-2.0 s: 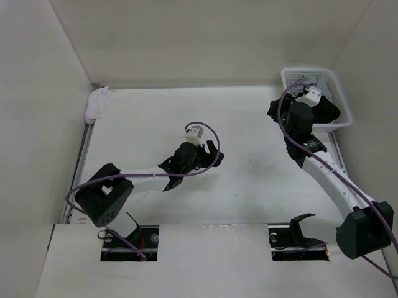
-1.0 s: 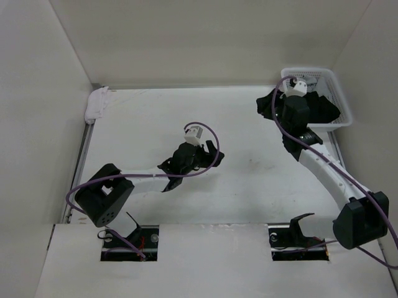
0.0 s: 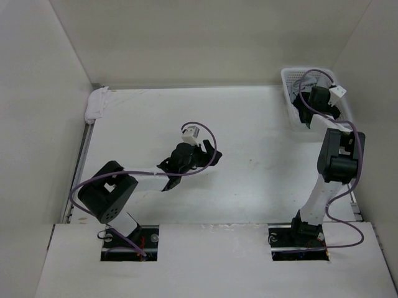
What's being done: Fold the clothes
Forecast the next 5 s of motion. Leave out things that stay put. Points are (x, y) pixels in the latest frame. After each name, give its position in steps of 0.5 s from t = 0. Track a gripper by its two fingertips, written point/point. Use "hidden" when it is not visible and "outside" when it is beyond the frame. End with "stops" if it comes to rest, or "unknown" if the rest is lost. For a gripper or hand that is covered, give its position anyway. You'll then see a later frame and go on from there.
black tank top: (317, 108) (295, 110) (245, 127) (216, 145) (216, 145) (216, 145) (208, 144) (203, 144) (221, 151) (216, 155) (201, 149)
robot's left gripper: (208, 153)/(221, 154) (207, 153)/(220, 153) (164, 135)/(176, 129) (169, 155)/(180, 150) (206, 160)/(217, 163) (215, 164)/(218, 165) (179, 138)/(180, 137) (159, 134)/(160, 133) (150, 116)/(151, 116) (156, 126)/(157, 126) (162, 111)/(165, 110)
robot's right gripper: (318, 111)/(318, 111) (319, 67)/(319, 67) (255, 76)/(255, 76) (226, 117)/(227, 118) (232, 165)/(242, 168) (233, 168)/(241, 171) (236, 153)/(236, 153) (245, 109)/(245, 109) (279, 94)/(279, 94) (260, 38)/(260, 38) (233, 66)/(238, 68)

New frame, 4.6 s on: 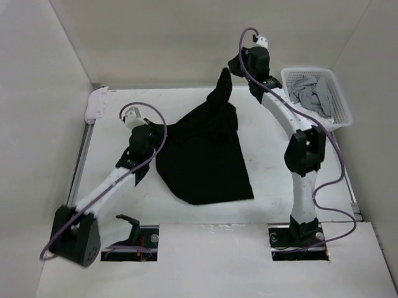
black tank top: (205, 152) (200, 148) stops
robot's left gripper: (161, 125)/(162, 124) (159, 115)/(166, 110) (150, 161)/(157, 156) (157, 161)/(158, 161) (156, 155)/(161, 151) (148, 172)/(155, 168) (160, 167)/(162, 166) (160, 165)/(162, 164) (160, 169)/(162, 167) (151, 173)/(157, 170) (142, 182)/(145, 180)
robot's right gripper: (230, 61)/(230, 61) (233, 98)/(233, 98) (235, 162)/(244, 164) (235, 174)/(242, 175) (231, 173)/(238, 174) (229, 172)/(236, 173) (229, 172)/(236, 173) (228, 173)/(235, 174) stops

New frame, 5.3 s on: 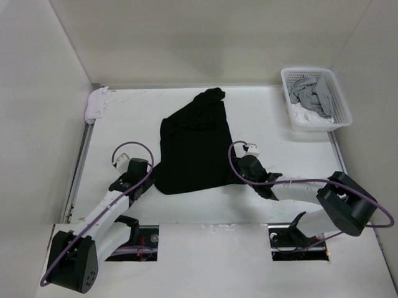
robot's left gripper: (145, 184)/(150, 179) (143, 179)/(147, 175) (155, 175)/(158, 172) (150, 175)/(152, 174) (147, 192)/(152, 187) (152, 190)/(157, 186) (155, 187)/(156, 186) (149, 144)/(150, 144) (141, 160)/(142, 160) stops
robot's right gripper: (224, 173)/(233, 174) (224, 173)/(233, 174) (227, 174)/(232, 174) (240, 160)/(240, 160) (244, 165)/(244, 165) (244, 166)/(244, 166) (245, 167)/(245, 167) (243, 158)/(247, 159) (238, 180)/(246, 181) (234, 184)/(239, 185) (230, 186)/(235, 187)

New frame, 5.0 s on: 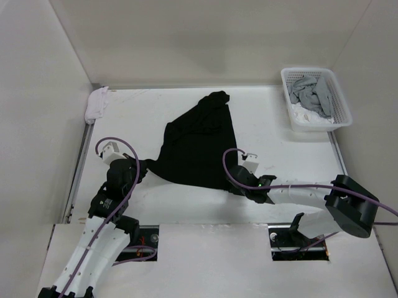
black tank top: (201, 147) (200, 147) (200, 142) (212, 129) (199, 125) (196, 87) (187, 69) (187, 138) (187, 146) (185, 132) (185, 122)
robot's left gripper: (143, 162)/(145, 161) (141, 158)/(142, 157) (134, 139)/(135, 138) (53, 90)/(53, 90) (116, 79)/(117, 78) (108, 42)/(109, 40) (115, 76)/(117, 75) (124, 160)/(125, 159) (130, 155)/(131, 154) (120, 105)/(121, 104) (131, 128)/(136, 121)
robot's right gripper: (230, 186)/(235, 187) (234, 188)/(234, 188) (249, 150)/(249, 150) (338, 59)/(338, 59) (269, 42)/(269, 42) (269, 6)/(269, 6) (275, 67)/(275, 67) (255, 168)/(255, 168) (245, 149)/(245, 149) (233, 74)/(233, 74) (234, 104)/(234, 104)

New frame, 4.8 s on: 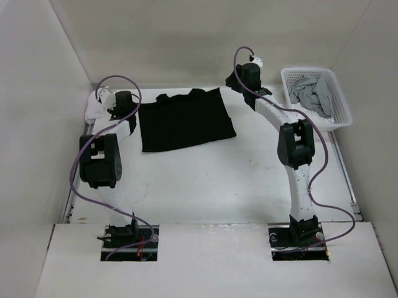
black tank top: (185, 122) (185, 122) (185, 122) (185, 122) (183, 123) (182, 124) (183, 125) (187, 134) (191, 152) (194, 163) (192, 144)
robot's left gripper: (127, 110)/(131, 104) (135, 148)/(140, 141) (142, 154)/(145, 148) (142, 150)/(142, 149) (138, 153)/(138, 152) (138, 153)/(138, 152) (138, 153)/(138, 152) (120, 122)/(121, 121) (113, 132)/(114, 131) (140, 136)/(141, 135) (135, 119)/(136, 118)
robot's right gripper: (227, 79)/(233, 82) (235, 111)/(235, 111) (236, 123)/(241, 125) (236, 129)/(242, 132) (233, 136)/(239, 140) (232, 137)/(234, 139) (233, 136)/(233, 136) (240, 125)/(240, 125) (266, 119)/(266, 119) (238, 114)/(238, 114) (241, 106)/(241, 106)

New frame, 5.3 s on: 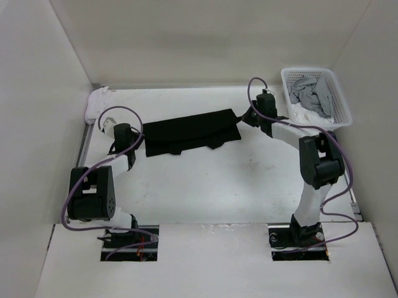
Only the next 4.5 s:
black tank top: (192, 132) (194, 139) (196, 145) (197, 149) (198, 149) (193, 150) (185, 153) stops
robot's left gripper: (139, 134)/(140, 133) (142, 153)/(143, 152) (141, 142)/(141, 141) (141, 170)/(143, 168) (177, 156)/(179, 154) (162, 159)/(164, 156) (153, 154)/(155, 150) (161, 153)/(164, 150) (161, 155)/(164, 151) (169, 157)/(172, 154)
robot's right gripper: (242, 117)/(242, 117) (247, 135)/(247, 135) (253, 127)/(253, 127) (251, 149)/(254, 151) (245, 142)/(249, 145) (237, 153)/(237, 153) (224, 163)/(233, 166) (230, 159)/(238, 163) (228, 153)/(232, 155) (236, 159)/(236, 159)

